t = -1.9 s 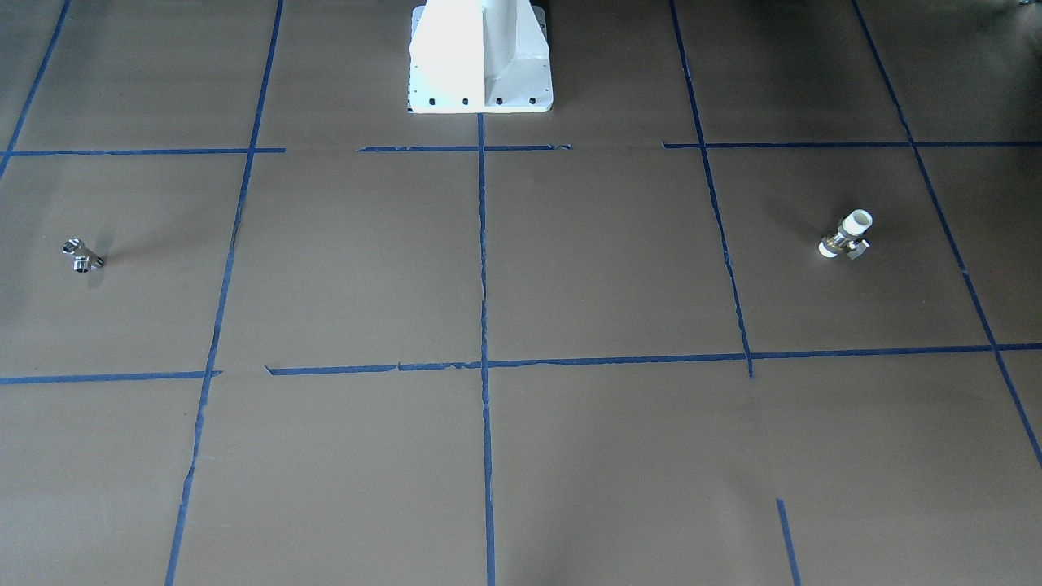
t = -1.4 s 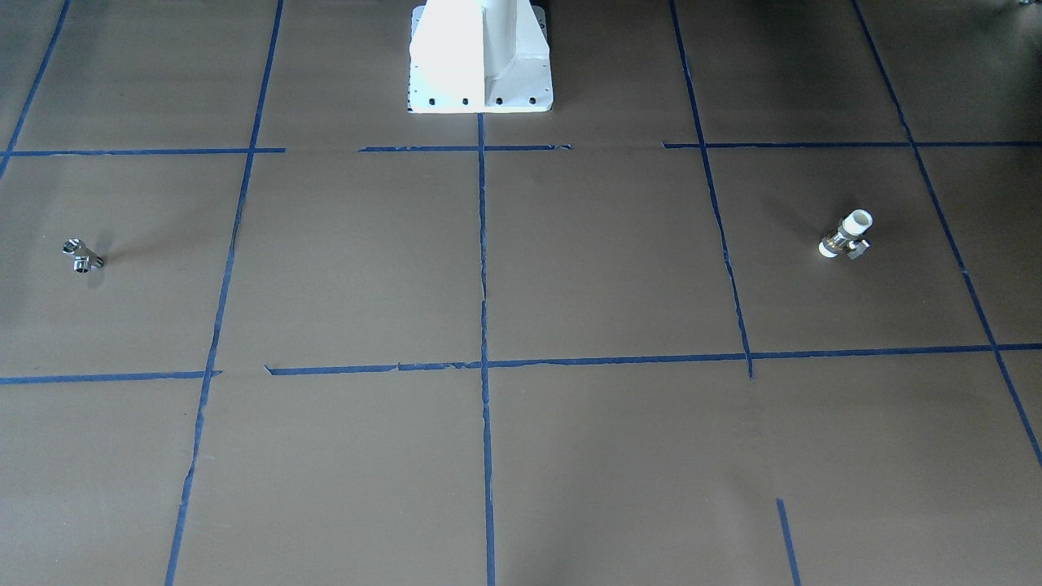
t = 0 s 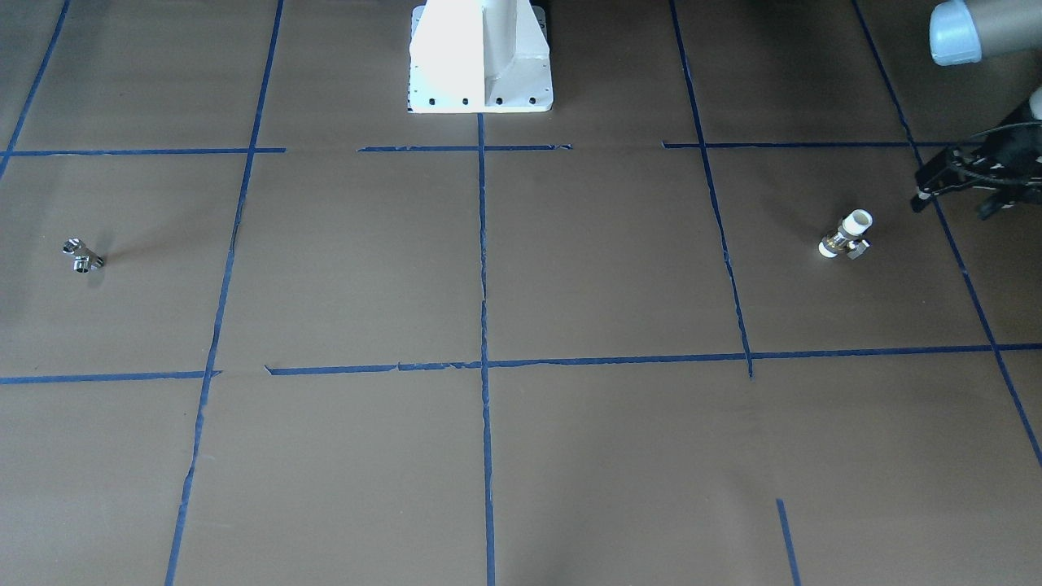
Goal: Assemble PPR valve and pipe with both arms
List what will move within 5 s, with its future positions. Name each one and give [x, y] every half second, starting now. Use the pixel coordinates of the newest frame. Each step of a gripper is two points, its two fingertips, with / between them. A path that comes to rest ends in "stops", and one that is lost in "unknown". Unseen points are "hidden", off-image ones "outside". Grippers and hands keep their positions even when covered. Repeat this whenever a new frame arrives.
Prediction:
white PPR valve: [847, 234] [847, 234] [847, 234] [847, 234] [847, 234] [847, 234] [846, 234] [845, 234] [844, 234] [832, 235] [730, 239]
robot's left gripper: [980, 214]/[919, 207] [907, 211]/[853, 211] [881, 212]/[828, 212] [876, 213]/[824, 213] [876, 214]/[824, 213] [878, 216]/[825, 215] [882, 221]/[830, 221] [868, 225]/[837, 225] [863, 224]/[839, 224] [860, 223]/[839, 223] [807, 230]/[785, 230]

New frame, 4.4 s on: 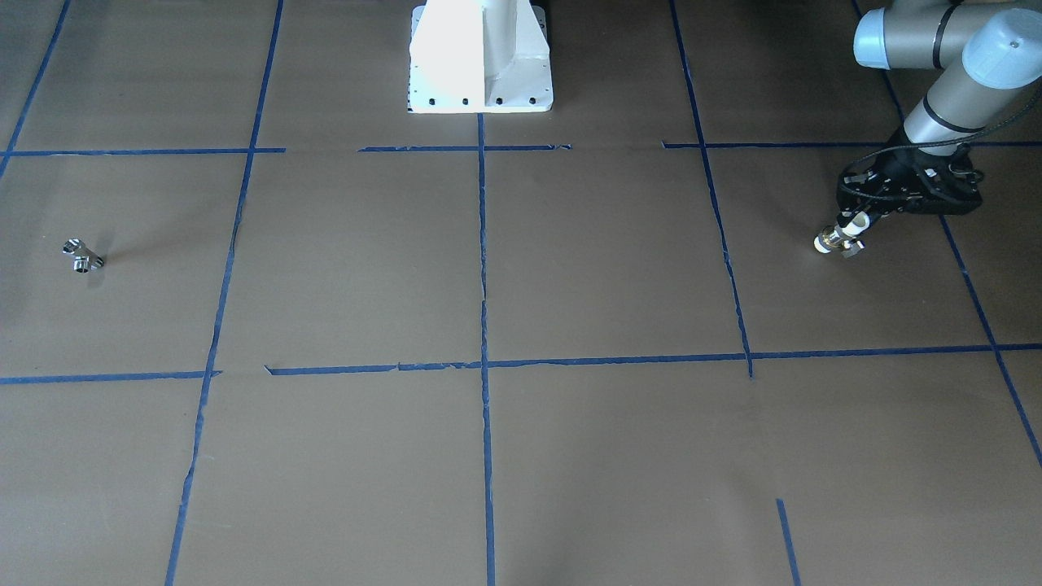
white PPR valve: [843, 234] [741, 239] [639, 243] [537, 247] [512, 249] [495, 250] [490, 249] stops
robot's left gripper: [861, 223]/[840, 223] [821, 228]/[799, 228] [670, 229]/[647, 231] [550, 236]/[527, 240] [508, 240]/[486, 245] [505, 242]/[484, 247] [500, 240]/[479, 245] [502, 237]/[475, 244] [513, 227]/[463, 239] [576, 203]/[516, 206] [746, 216]/[680, 202]

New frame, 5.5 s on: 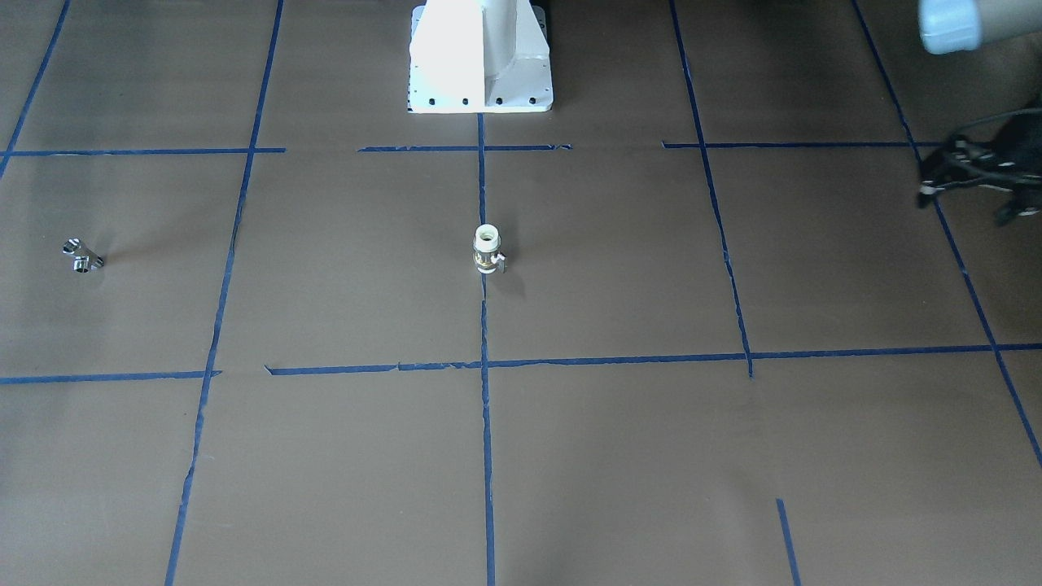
chrome tee pipe fitting: [83, 256] [83, 256] [83, 256] [83, 256] [83, 256] [83, 256] [83, 256] [85, 257] [95, 265] [116, 276] [241, 262]
robot's left gripper: [988, 219]/[917, 203] outside outside outside outside outside outside outside outside outside outside
robot's right gripper: outside [17, 227]/outside [78, 228]/[14, 239] [99, 235]/[37, 244] [106, 238]/[48, 247] [114, 250]/[61, 259] [108, 248]/[54, 257] [103, 249]/[57, 256] [94, 254]/[76, 257] [136, 274]/[117, 276] [271, 269]/[253, 268]

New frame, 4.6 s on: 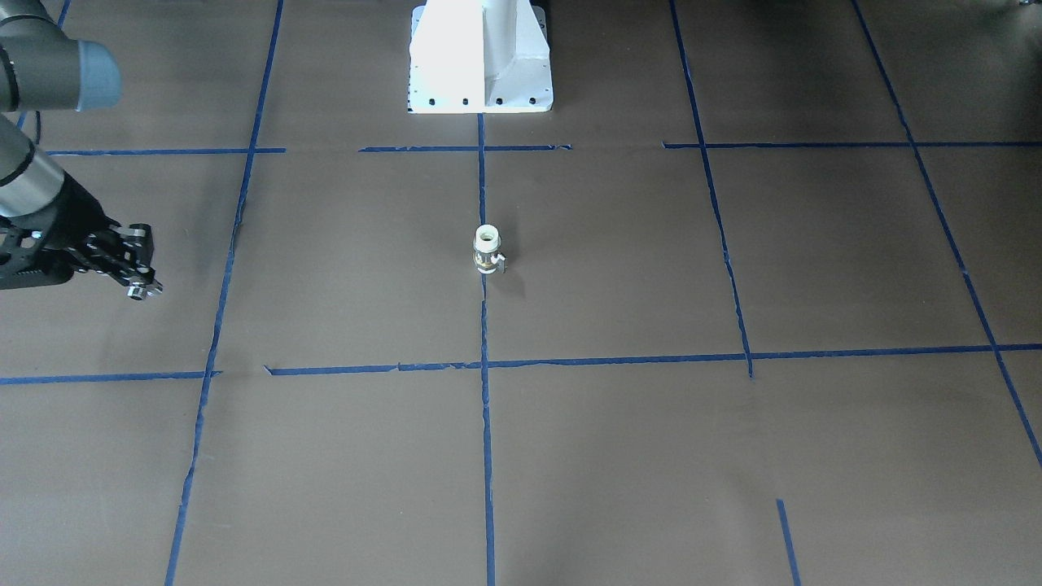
chrome tee pipe fitting: [140, 283] [271, 255] [403, 227] [459, 215] [468, 213] [476, 210] [478, 211] [480, 213] [480, 215] [483, 219] [485, 223]
robot's right gripper: [155, 279]/[136, 281] [311, 261]/[293, 259] [435, 221]/[418, 215] [479, 219]/[464, 211] [484, 211]/[470, 203] [486, 214]/[471, 206] [487, 217]/[472, 209] [488, 217]/[473, 209] [490, 218]/[475, 211] [492, 221]/[477, 213] [493, 226]/[478, 218]

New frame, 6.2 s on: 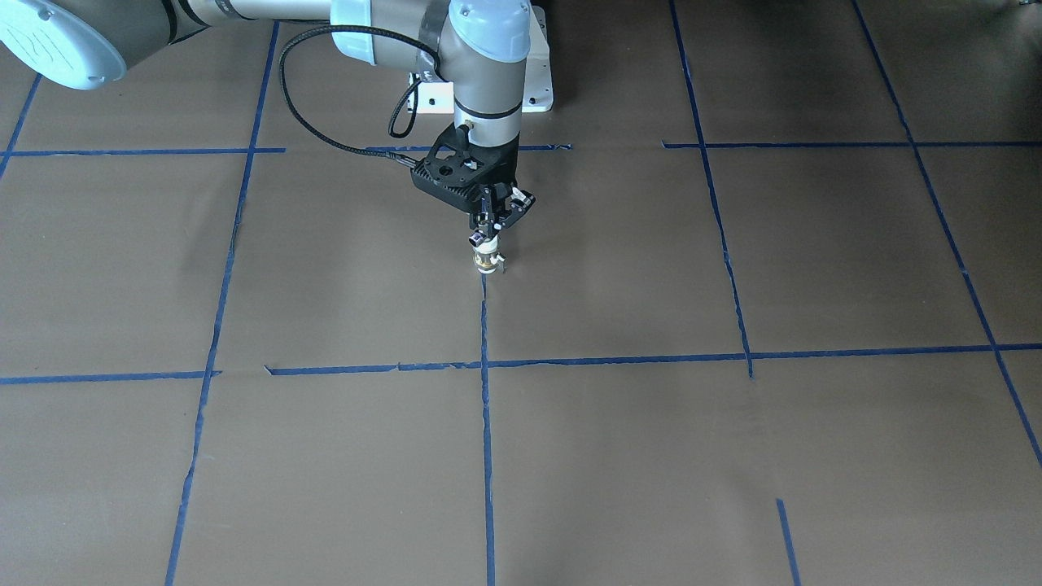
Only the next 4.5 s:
robot's right gripper: [491, 234]/[476, 227] [492, 236]/[477, 229] [512, 236]/[462, 215] [484, 257]/[424, 238] [313, 321]/[242, 314] [59, 298]/outside outside outside outside outside

